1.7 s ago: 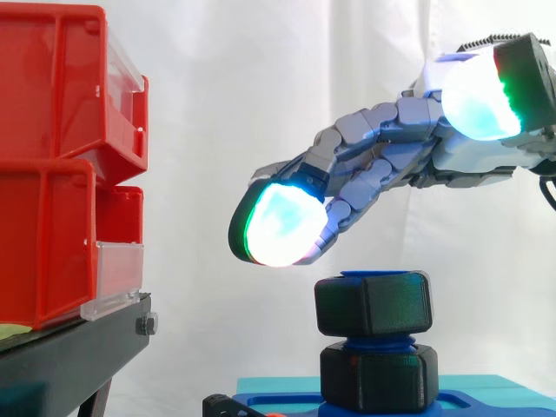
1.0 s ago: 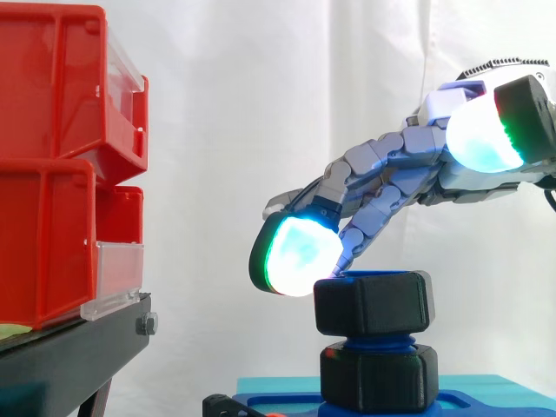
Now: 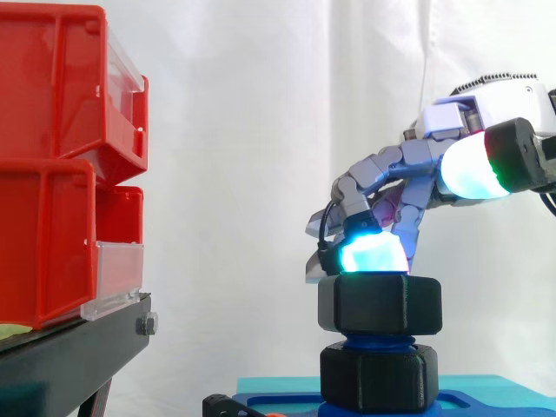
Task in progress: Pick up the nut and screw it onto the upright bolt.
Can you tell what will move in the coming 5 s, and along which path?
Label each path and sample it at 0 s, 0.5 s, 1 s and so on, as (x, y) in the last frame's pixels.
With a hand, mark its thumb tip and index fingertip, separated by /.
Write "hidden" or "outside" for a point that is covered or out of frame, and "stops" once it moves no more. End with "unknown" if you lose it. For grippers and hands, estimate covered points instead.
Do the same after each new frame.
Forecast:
robot hand with glowing fingertips: (445, 171)/(381, 306) (438, 118)/(326, 260) (434, 88)/(288, 234) (436, 90)/(274, 240) (441, 110)/(274, 259) (448, 140)/(284, 287) (453, 169)/(310, 312) (453, 203)/(374, 330) (443, 178)/(381, 304) (432, 115)/(293, 237) (432, 120)/(280, 253)

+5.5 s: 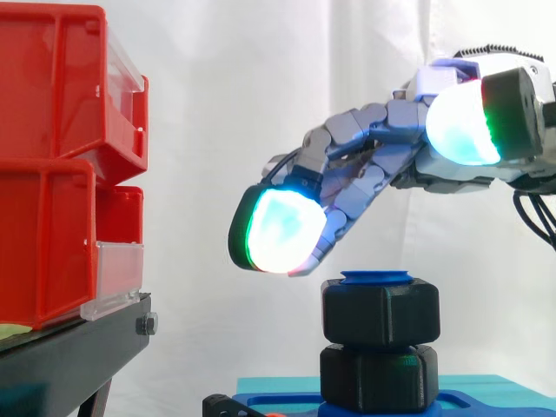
robot hand with glowing fingertips: (433, 125)/(268, 269) (429, 150)/(272, 286) (437, 170)/(288, 306) (434, 160)/(311, 293) (431, 150)/(334, 280) (432, 125)/(334, 251) (458, 94)/(280, 210) (471, 158)/(271, 264) (446, 213)/(257, 311) (440, 232)/(266, 334) (441, 246)/(295, 351)

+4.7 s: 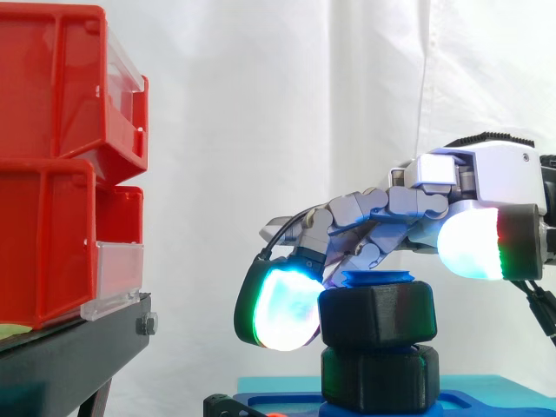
robot hand with glowing fingertips: (442, 243)/(278, 347) (440, 248)/(306, 354) (444, 242)/(349, 368) (425, 152)/(332, 306) (410, 166)/(285, 337) (395, 180)/(238, 368) (398, 206)/(266, 377) (403, 222)/(294, 374) (405, 224)/(317, 362) (402, 204)/(302, 337) (399, 172)/(264, 303)

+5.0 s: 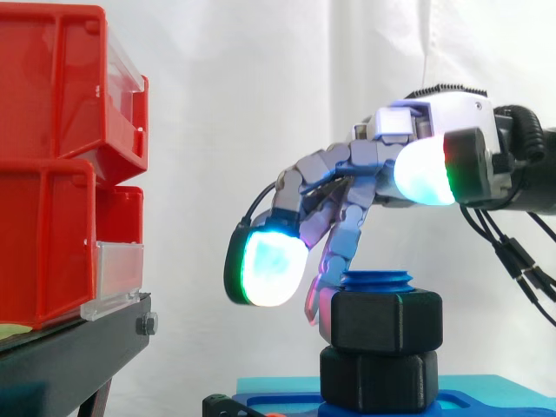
robot hand with glowing fingertips: (399, 172)/(264, 303) (388, 152)/(247, 303) (398, 154)/(269, 309) (439, 195)/(290, 337) (435, 187)/(304, 325) (429, 192)/(347, 324) (431, 167)/(320, 294) (433, 141)/(292, 264) (434, 116)/(265, 235) (446, 138)/(263, 282) (451, 157)/(270, 306)

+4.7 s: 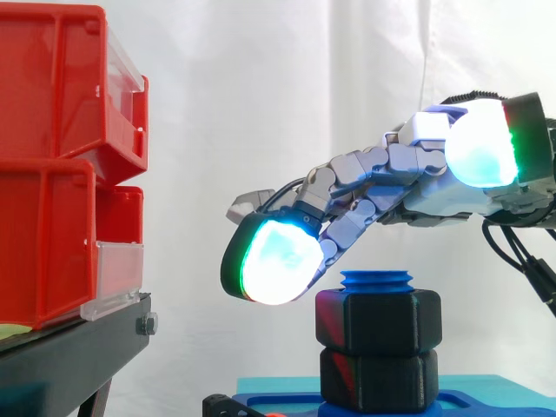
robot hand with glowing fingertips: (451, 147)/(262, 301) (452, 164)/(275, 310) (453, 181)/(288, 319) (453, 198)/(301, 328) (449, 170)/(299, 292) (444, 142)/(297, 257) (440, 118)/(286, 225) (445, 155)/(261, 263) (460, 205)/(273, 320) (464, 219)/(300, 337) (464, 227)/(330, 345)

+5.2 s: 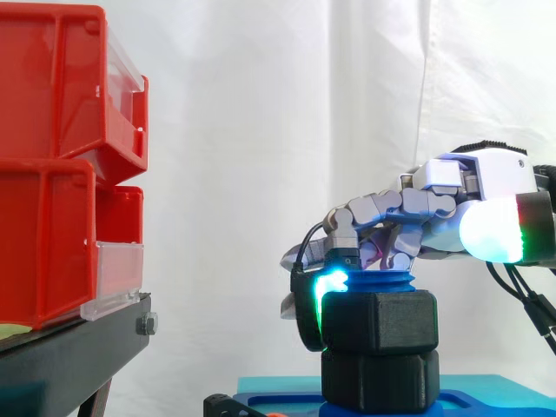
robot hand with glowing fingertips: (465, 229)/(341, 348) (456, 221)/(311, 342) (447, 213)/(281, 336) (441, 210)/(262, 334) (443, 227)/(291, 346) (444, 236)/(317, 349) (444, 237)/(330, 349) (440, 223)/(321, 339) (416, 225)/(312, 340) (384, 258)/(311, 372) (406, 241)/(333, 345)

